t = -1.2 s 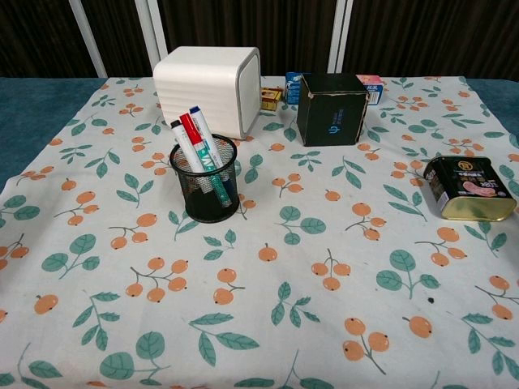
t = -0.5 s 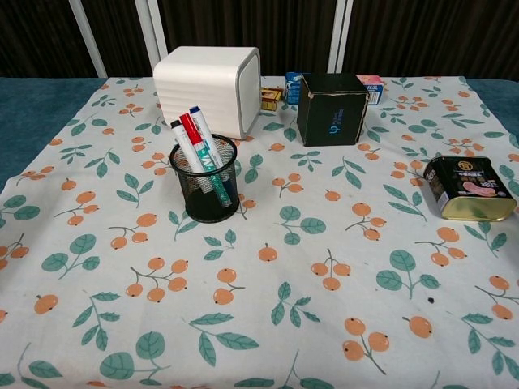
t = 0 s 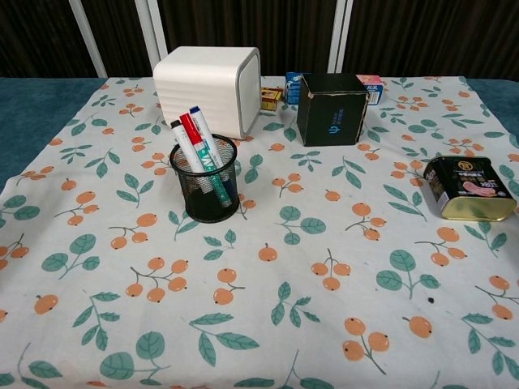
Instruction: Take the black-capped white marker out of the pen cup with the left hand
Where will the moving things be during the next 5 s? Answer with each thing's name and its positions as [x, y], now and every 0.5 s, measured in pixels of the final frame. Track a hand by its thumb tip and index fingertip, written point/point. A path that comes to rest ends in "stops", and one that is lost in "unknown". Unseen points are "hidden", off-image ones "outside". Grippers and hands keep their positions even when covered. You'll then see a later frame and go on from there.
left robot hand: outside outside [66, 123]/[91, 106] [129, 131]/[143, 118] [156, 133]/[166, 125] [168, 133]/[174, 124] [174, 133]/[179, 122] [179, 136]/[183, 125] [180, 138]/[185, 129] [179, 139]/[182, 128] [180, 135]/[183, 123]

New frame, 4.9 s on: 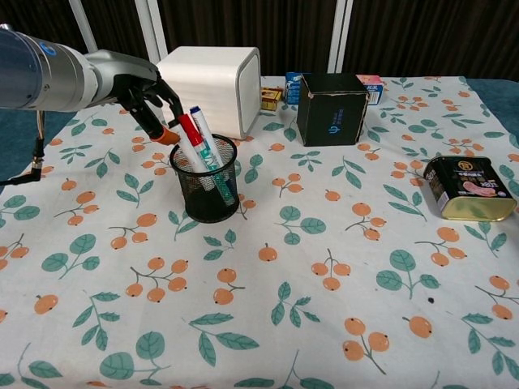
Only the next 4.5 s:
black-capped white marker: [195, 163] [198, 152] [153, 83] [110, 87] [103, 152] [132, 175] [139, 191] [147, 200] stops
blue and white marker: [213, 152] [206, 154] [192, 160] stops
left robot hand: [179, 139]/[182, 126] [182, 122]/[187, 110] [129, 42]/[134, 18] [83, 54]/[85, 30] [78, 120]/[88, 110] [112, 144]/[121, 135] [123, 148]/[137, 128] [128, 141]/[150, 102] outside outside

